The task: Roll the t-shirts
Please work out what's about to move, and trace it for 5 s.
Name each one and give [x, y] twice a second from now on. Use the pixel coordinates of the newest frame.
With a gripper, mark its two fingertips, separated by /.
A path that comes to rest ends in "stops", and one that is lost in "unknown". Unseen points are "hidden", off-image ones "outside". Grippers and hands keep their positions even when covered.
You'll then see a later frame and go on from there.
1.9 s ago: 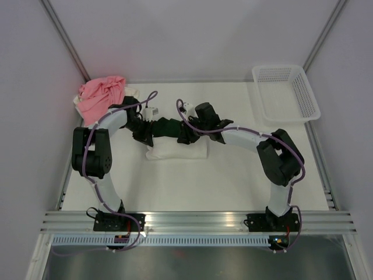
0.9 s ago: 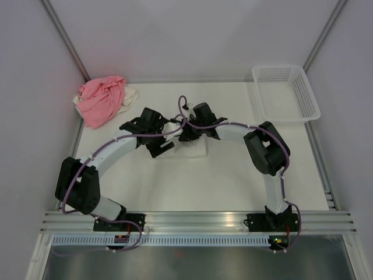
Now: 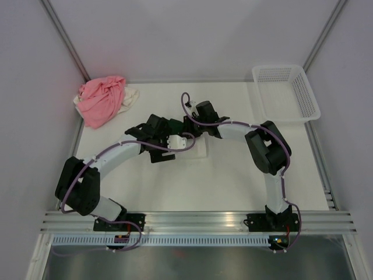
white and dark green t-shirt: [178, 139] [178, 139] [178, 139] [177, 141] [175, 144] [173, 145] [180, 163] [183, 167] [188, 150] [189, 145] [188, 146]
robot's left gripper: [160, 141]/[162, 158] [158, 148]/[159, 162] [158, 148]/[158, 154] [157, 152]/[157, 156] [157, 153]/[157, 157] [156, 155]/[156, 158] [157, 166]/[156, 170] [153, 152]/[154, 159] [155, 142]/[160, 147] [159, 133]/[166, 141] [169, 141]/[169, 141]
robot's right gripper: [180, 137]/[183, 136] [180, 137]/[183, 136] [200, 130]/[205, 126] [196, 154]/[197, 144] [196, 161]/[195, 150] [194, 153]/[194, 149] [199, 169]/[199, 169] [206, 172]/[206, 172] [207, 156]/[207, 156] stops

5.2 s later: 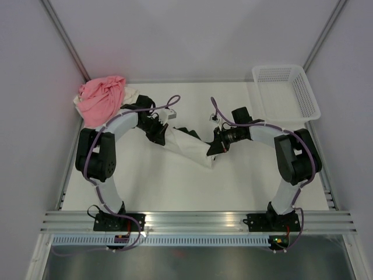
white and dark green t-shirt: [188, 146] [186, 159] [183, 159] [182, 159] [181, 160] [180, 159] [182, 156] [183, 160] [180, 161] [176, 160] [176, 161]
robot's left gripper: [164, 144]/[164, 144] [157, 161]/[157, 161] [156, 165]/[156, 165] [154, 166]/[154, 166] [154, 164]/[154, 164] [154, 163]/[154, 163] [153, 159]/[153, 159] [153, 155]/[153, 155] [151, 163]/[152, 163] [148, 158]/[149, 158] [147, 155]/[149, 155]
robot's right gripper: [208, 153]/[208, 153] [209, 159]/[209, 159] [206, 152]/[208, 151] [209, 148]/[214, 148] [211, 150]/[216, 148] [202, 161]/[207, 158] [209, 150]/[209, 150] [211, 152]/[211, 152] [210, 153]/[212, 154] [207, 127]/[214, 126] [177, 148]/[184, 145]

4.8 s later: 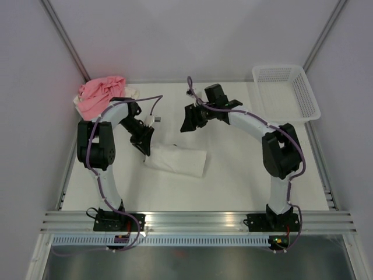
white and dark green t-shirt: [176, 160] [175, 161] [175, 161] [175, 161] [176, 158] [177, 155] [185, 140] [199, 123] [218, 96] [261, 68] [274, 82]
robot's left gripper: [148, 155]/[150, 155] [146, 155]/[149, 155] [146, 153]/[149, 154] [147, 152]/[150, 153] [147, 152]/[150, 153] [145, 143]/[149, 144] stops
robot's right gripper: [182, 131]/[188, 127] [176, 150]/[182, 147] [175, 138]/[181, 135] [169, 154]/[179, 148] [172, 154]/[176, 152] [175, 153]/[175, 153] [185, 132]/[185, 132] [194, 119]/[194, 119] [215, 96]/[215, 96] [261, 61]/[261, 61] [281, 78]/[281, 78]

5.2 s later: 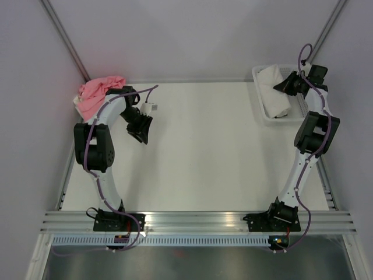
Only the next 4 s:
robot's left gripper: [143, 142]/[147, 143] [143, 142]/[147, 143] [143, 142]/[147, 143] [143, 142]/[147, 143] [143, 142]/[147, 143] [143, 141]/[147, 142] [139, 134]/[145, 136] [140, 140]/[145, 142] [139, 141]/[144, 143]
robot's right gripper: [276, 88]/[276, 88] [269, 94]/[270, 95] [269, 94]/[274, 98] [285, 79]/[285, 79] [271, 110]/[271, 110] [271, 108]/[271, 108] [272, 88]/[291, 90] [268, 135]/[286, 142] [267, 139]/[285, 146]

